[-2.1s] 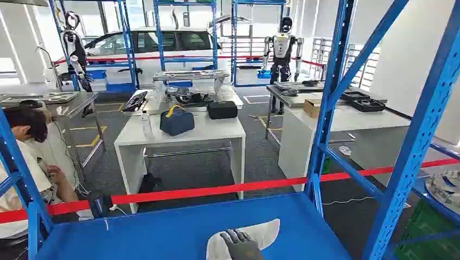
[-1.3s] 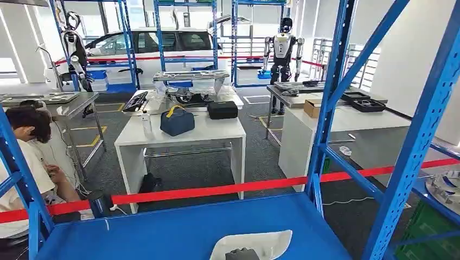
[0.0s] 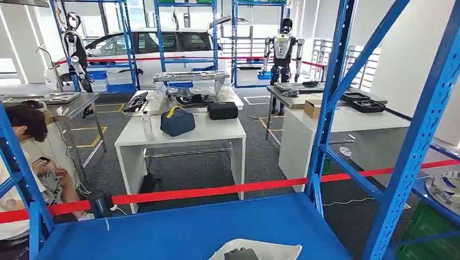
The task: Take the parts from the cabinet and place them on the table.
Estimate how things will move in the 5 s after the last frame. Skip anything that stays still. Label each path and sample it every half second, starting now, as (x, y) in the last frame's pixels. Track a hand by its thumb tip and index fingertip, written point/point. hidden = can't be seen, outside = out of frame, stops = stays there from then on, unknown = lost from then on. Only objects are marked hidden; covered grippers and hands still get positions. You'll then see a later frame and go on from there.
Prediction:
white curved plastic shell part: (253, 256) (253, 256) (249, 253) (230, 247) (225, 236) (226, 234) (227, 233) (219, 230) (221, 232) (221, 234) (226, 234)
right robot hand: (229, 259)/(225, 254) (229, 259)/(225, 254) (226, 253)/(226, 240) (214, 225)/(230, 175) (217, 223)/(232, 174) (212, 228)/(227, 181) (207, 233)/(221, 188) (205, 236)/(218, 192) (208, 240)/(221, 197) (213, 243)/(228, 200) (222, 244)/(237, 200)

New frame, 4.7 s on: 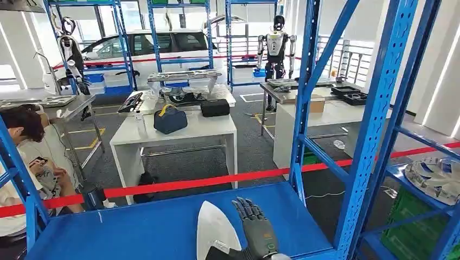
white curved plastic shell part: (218, 235) (231, 233) (230, 237) (229, 240) (225, 243) (229, 244) (234, 245) (230, 245) (216, 247) (218, 248) (219, 249)
right robot hand: (216, 245)/(232, 201) (225, 243)/(241, 199) (231, 244)/(247, 200) (237, 245)/(253, 203) (244, 248)/(261, 208) (254, 249)/(274, 214) (264, 249)/(284, 217) (272, 250)/(280, 212) (265, 251)/(273, 215) (249, 248)/(252, 214) (226, 249)/(228, 220)

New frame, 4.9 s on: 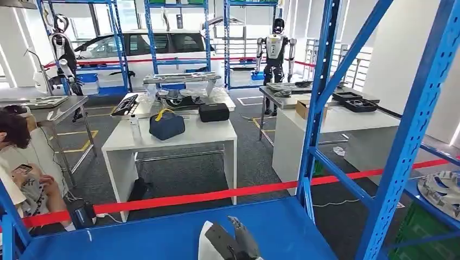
right robot hand: (229, 249)/(229, 217) (213, 251)/(221, 230) (217, 246)/(238, 215) (223, 254)/(248, 220) (232, 257)/(256, 229) (241, 259)/(262, 237) (246, 259)/(262, 239) (245, 259)/(259, 246) (244, 259)/(257, 252) stops

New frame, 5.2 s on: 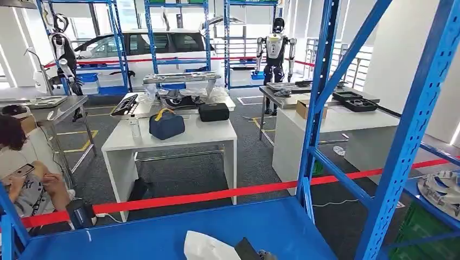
white curved plastic shell part: (216, 253) (213, 231) (203, 231) (207, 233) (208, 232) (206, 234) (209, 230) (201, 227) (199, 227) (195, 228) (189, 230)
right robot hand: (245, 259)/(259, 252) (245, 243)/(249, 226) (240, 242)/(243, 226) (248, 244)/(250, 232) (254, 243)/(254, 234) (254, 245)/(254, 236) (257, 241)/(258, 232) (250, 237)/(252, 228) (248, 238)/(250, 228) (245, 237)/(246, 228) (240, 237)/(241, 228)

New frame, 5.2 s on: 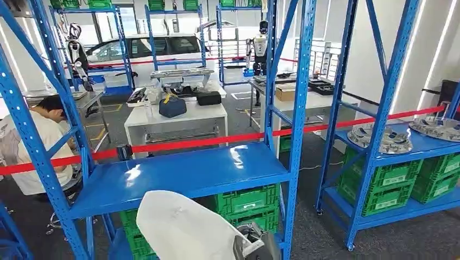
right robot hand: (239, 237)/(239, 228) (238, 240)/(239, 231) (237, 241)/(237, 231) (236, 238)/(237, 228) (234, 236)/(235, 227) (231, 237)/(232, 228) (235, 239)/(235, 230) (236, 241)/(237, 231) (239, 244)/(240, 235) stops

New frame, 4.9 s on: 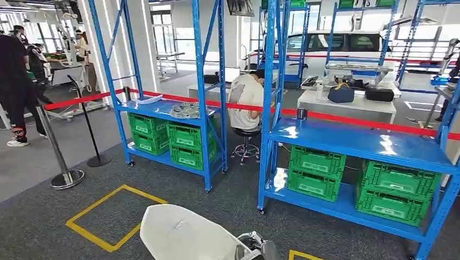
white curved plastic shell part: (191, 238) (185, 241) (186, 242) (176, 249) (158, 254) (169, 245) (186, 237) (184, 239) (180, 240) (178, 238) (182, 235)
right robot hand: (239, 246)/(240, 237) (235, 249)/(236, 239) (237, 247)/(237, 237) (231, 253)/(230, 244) (218, 256)/(217, 246) (224, 247)/(223, 236) (236, 241)/(236, 230) (234, 243)/(234, 233) (231, 243)/(231, 233) (230, 240)/(230, 229) (233, 236)/(233, 226)

